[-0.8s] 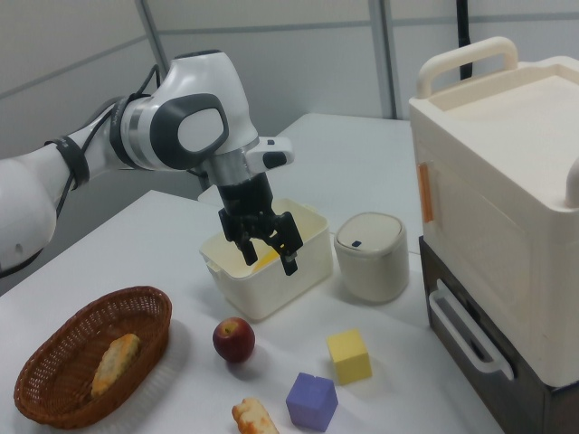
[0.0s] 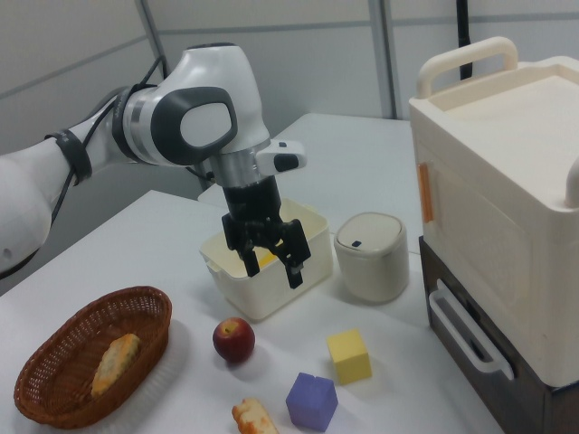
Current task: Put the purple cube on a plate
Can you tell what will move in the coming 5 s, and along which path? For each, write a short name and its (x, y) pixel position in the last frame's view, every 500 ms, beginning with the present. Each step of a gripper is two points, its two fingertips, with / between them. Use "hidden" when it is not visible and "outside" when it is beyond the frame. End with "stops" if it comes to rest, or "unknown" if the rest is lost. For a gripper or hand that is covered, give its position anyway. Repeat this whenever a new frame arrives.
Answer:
purple cube: (312, 401) (312, 401) (312, 401) (312, 401) (311, 401) (310, 401) (317, 408) (331, 421) (344, 432) hidden hidden
gripper: (296, 284)/(257, 274) (308, 333)/(264, 318) (328, 381)/(282, 366) (342, 406)/(297, 391) (327, 404)/(283, 391) (323, 401)/(279, 389) (322, 400)/(290, 391) (317, 387)/(290, 378) outside outside outside

